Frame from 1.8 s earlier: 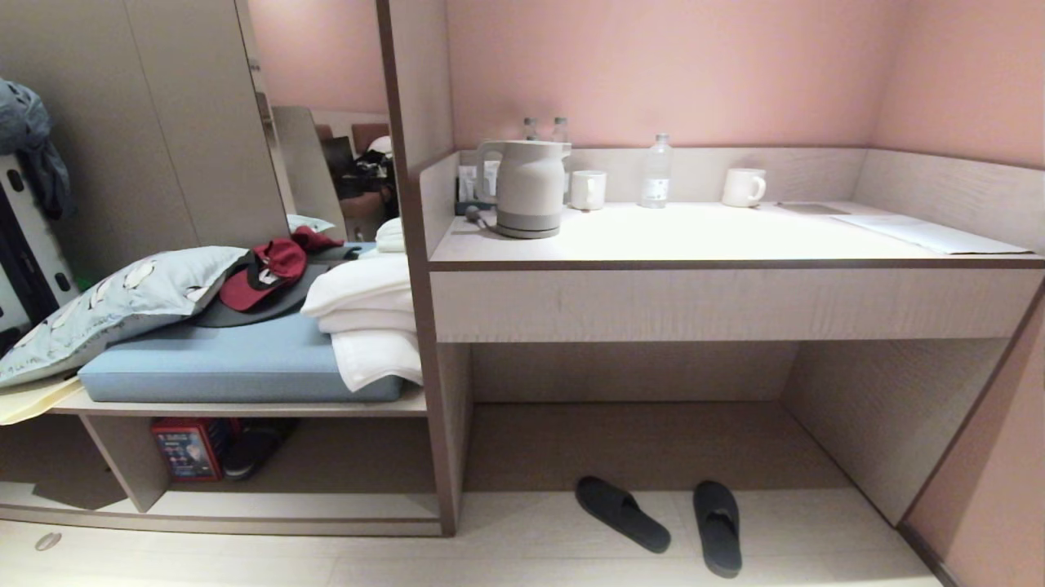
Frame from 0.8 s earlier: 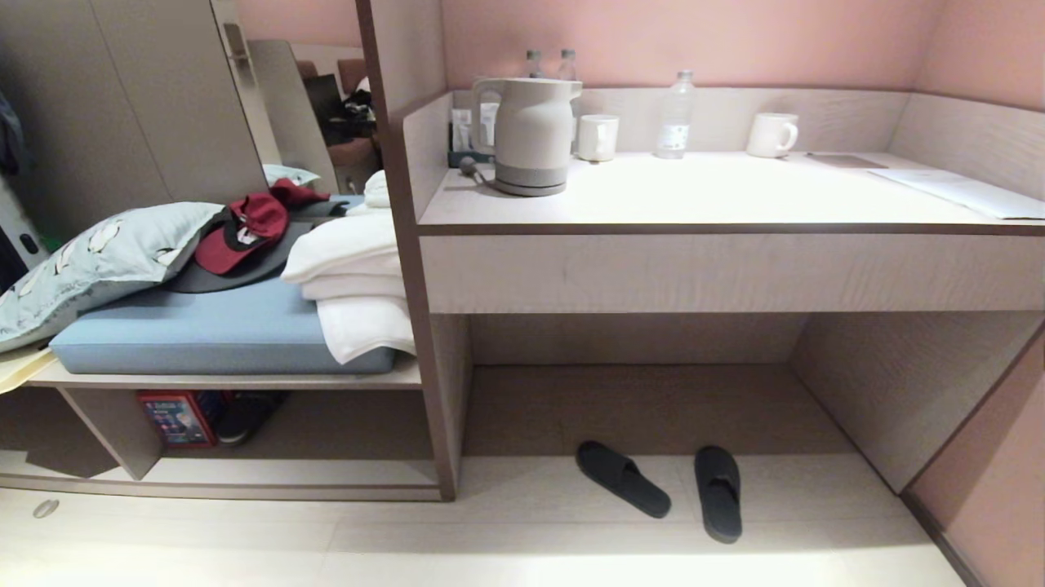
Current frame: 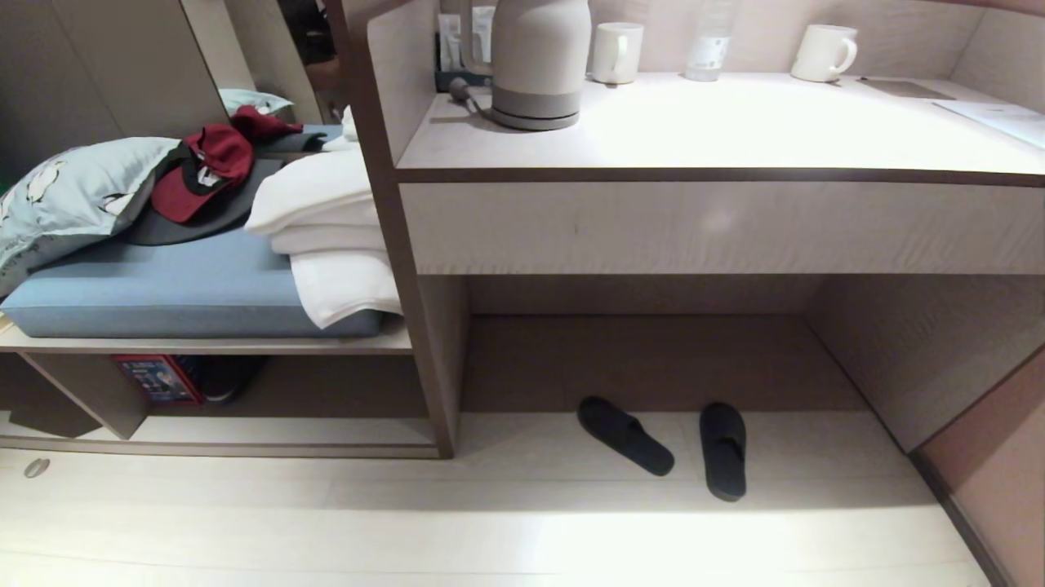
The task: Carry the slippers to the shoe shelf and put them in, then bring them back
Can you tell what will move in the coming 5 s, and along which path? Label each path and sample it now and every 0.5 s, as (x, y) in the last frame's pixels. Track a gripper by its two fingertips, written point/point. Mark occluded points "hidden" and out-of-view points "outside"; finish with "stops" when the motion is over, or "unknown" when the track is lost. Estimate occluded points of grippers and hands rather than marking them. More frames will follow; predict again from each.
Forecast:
dark slipper: (625, 435) (629, 409) (633, 383) (637, 357) (645, 331) (653, 303) (664, 276) (676, 249) (694, 217) (718, 180) (747, 144)

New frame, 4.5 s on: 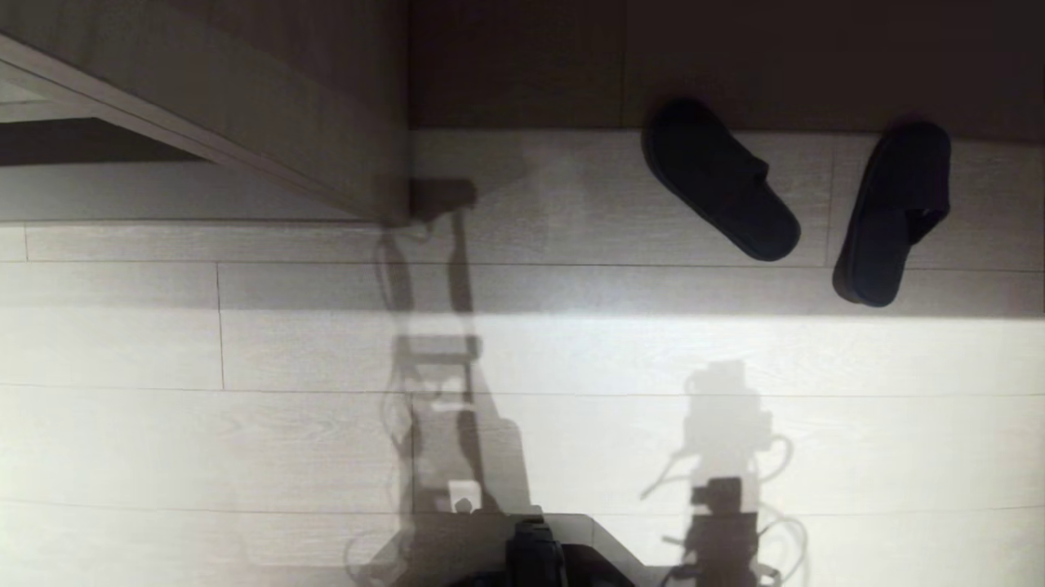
dark slipper: (720, 178) (749, 141) (753, 136) stops
robot's right gripper: outside outside outside outside outside outside outside (945, 427)/(948, 427) (913, 387)/(915, 389) (868, 295)/(870, 296) (861, 219)/(863, 220)

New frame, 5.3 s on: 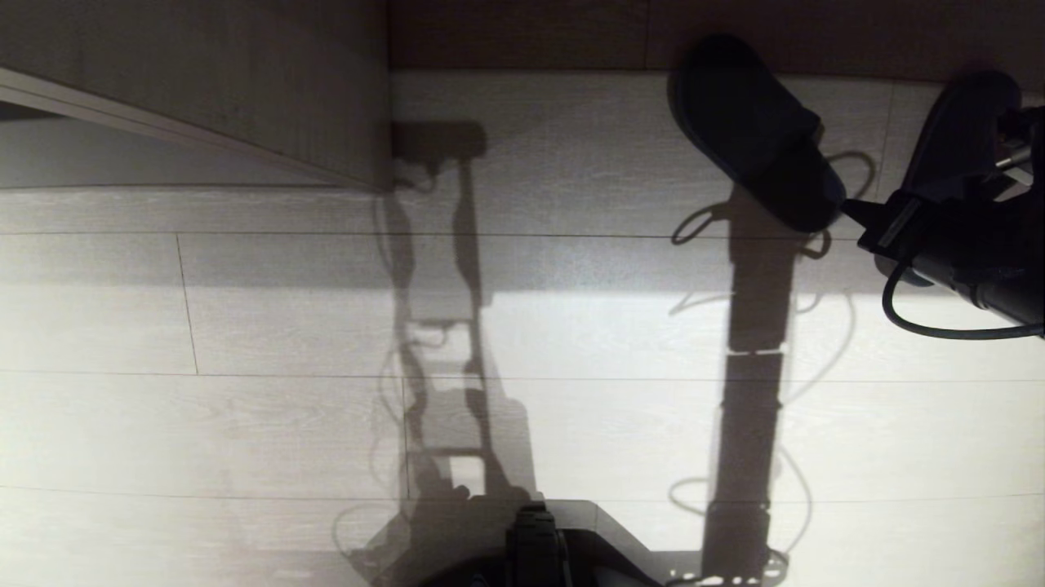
dark slipper: (756, 134) (756, 134) (756, 134) (756, 134) (755, 134) (753, 134) (751, 134) (750, 135) (763, 134) (792, 137) (815, 143)
robot's right gripper: (849, 211)/(869, 220) (809, 192)/(862, 214) (781, 172)/(844, 199) (759, 148)/(824, 176) (732, 130)/(796, 159) (722, 138)/(785, 166) (721, 142)/(777, 167) (748, 155)/(750, 156) (758, 150)/(759, 151) (789, 157)/(791, 158) (816, 160)/(818, 161)

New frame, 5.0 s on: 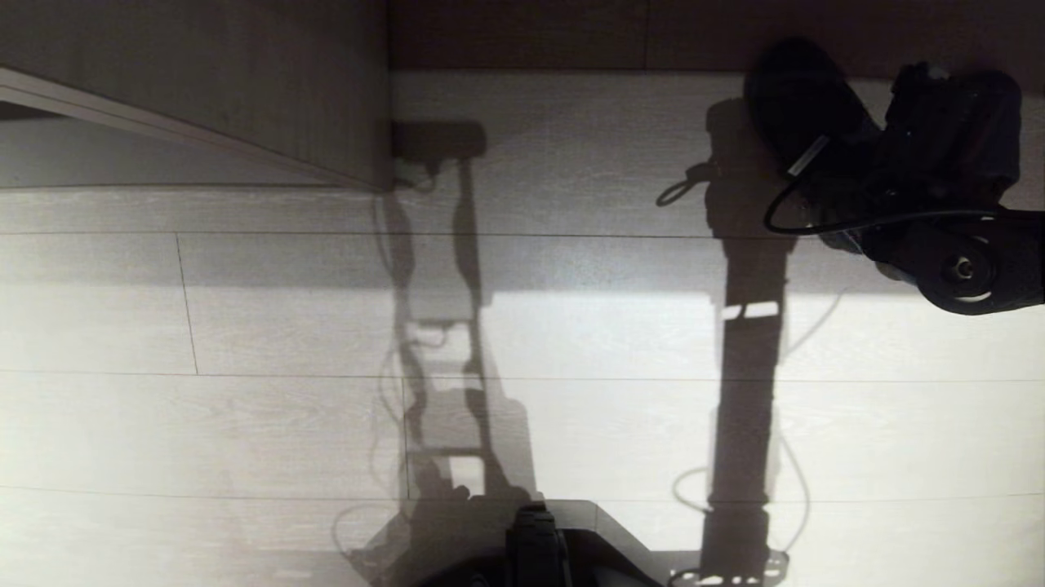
dark slipper: (815, 143) (828, 150) (821, 158) (807, 151) (811, 142) (814, 133) (826, 123) (849, 113) (869, 105) (888, 115) (905, 125)
robot's right gripper: (816, 160)/(818, 161) (835, 146)/(837, 147) (841, 149)/(843, 150) (813, 130)/(815, 132) (821, 124)/(823, 125) (823, 104)/(825, 105) (833, 102)/(835, 102) (858, 93)/(860, 93) (884, 95)/(886, 94) (907, 103)/(909, 103) (911, 110)/(913, 110)

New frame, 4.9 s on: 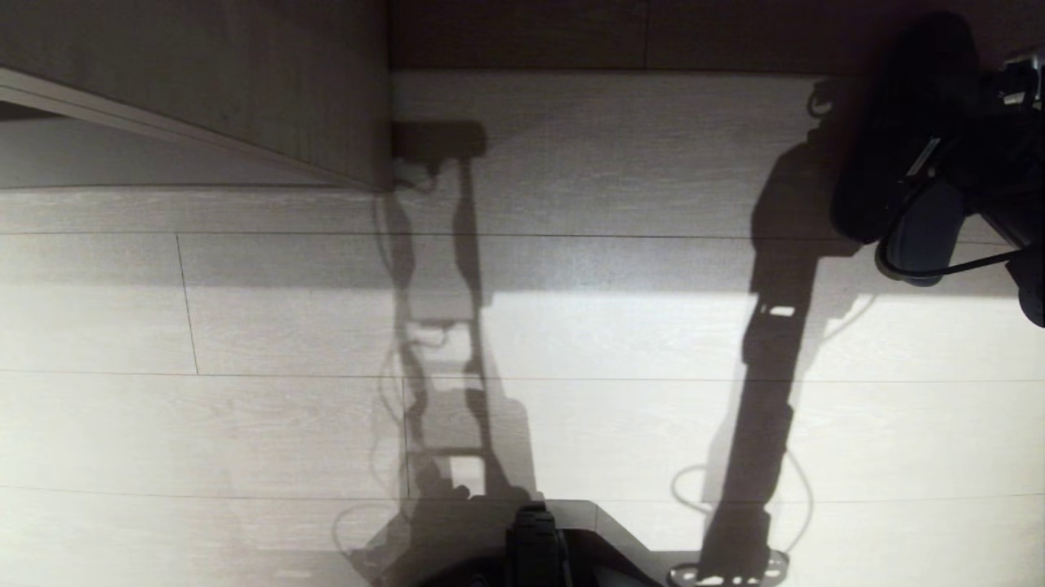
robot's right gripper: (911, 109)/(913, 109) (914, 122)/(916, 121) (912, 134)/(915, 134) (897, 142)/(925, 139) (880, 147)/(944, 139) (881, 157)/(961, 148) (888, 176)/(973, 167) (955, 219)/(960, 219) (1035, 246)/(1039, 246) outside outside

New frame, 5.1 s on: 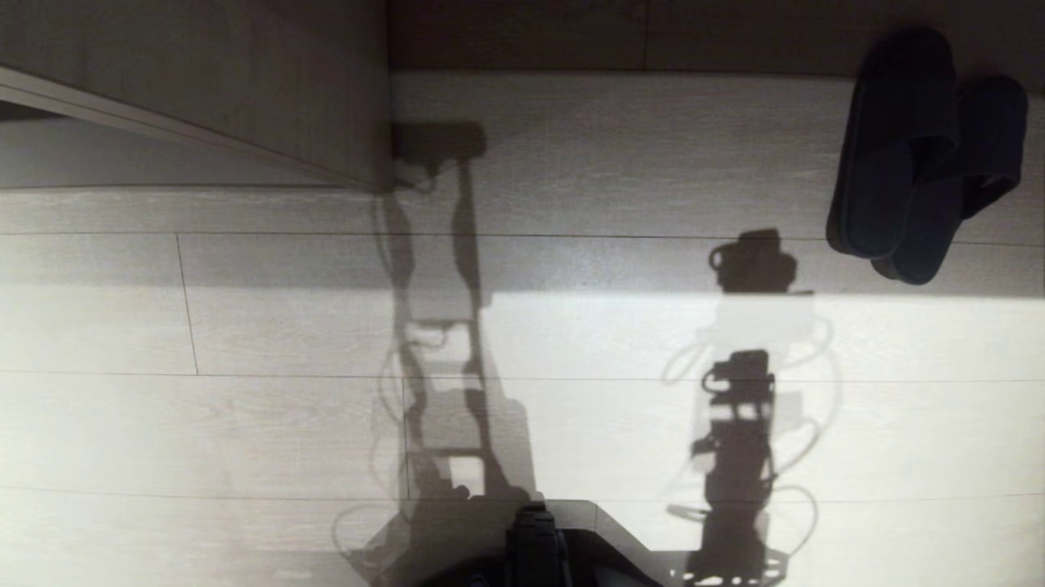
robot's right gripper: outside outside outside outside outside outside (1021, 311)/(1024, 312) (963, 297)/(1027, 303) (942, 260)/(1026, 276) (932, 226)/(1016, 247) (921, 219)/(999, 245)

